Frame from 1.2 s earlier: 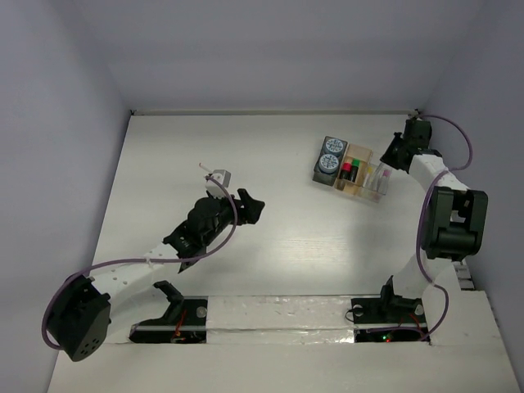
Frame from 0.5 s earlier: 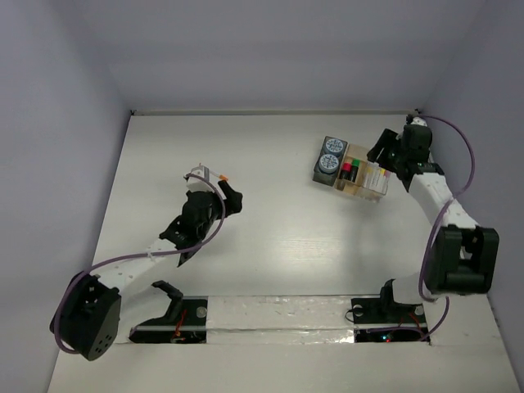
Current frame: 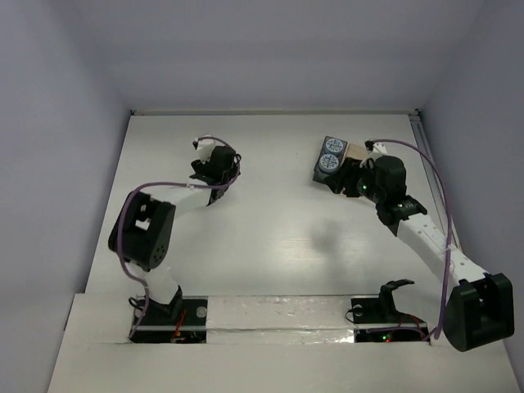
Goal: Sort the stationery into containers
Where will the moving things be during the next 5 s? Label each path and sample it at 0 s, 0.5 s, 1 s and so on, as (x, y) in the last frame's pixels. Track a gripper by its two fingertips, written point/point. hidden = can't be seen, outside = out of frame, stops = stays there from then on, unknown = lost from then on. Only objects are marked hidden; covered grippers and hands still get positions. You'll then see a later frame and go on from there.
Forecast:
white marker with orange cap: hidden hidden hidden hidden (266, 191) (299, 201) (305, 202) (344, 181) (387, 160) (379, 172) (374, 179)
robot's left gripper: (212, 175)/(227, 168) (212, 174)/(224, 168) (212, 176)/(215, 174) (211, 180)/(212, 179) (263, 198)/(264, 198) (295, 206)/(295, 206) (297, 208)/(304, 211) (278, 200)/(295, 211) (259, 206)/(277, 219) stops
robot's right gripper: (324, 178)/(337, 179) (310, 187)/(321, 186) (310, 187)/(321, 185) (310, 185)/(323, 183) (302, 188)/(317, 189) (297, 190)/(309, 191) (300, 191)/(302, 191) (320, 176)/(323, 177) (396, 144)/(399, 146) (385, 159)/(388, 160) (371, 161)/(389, 170)

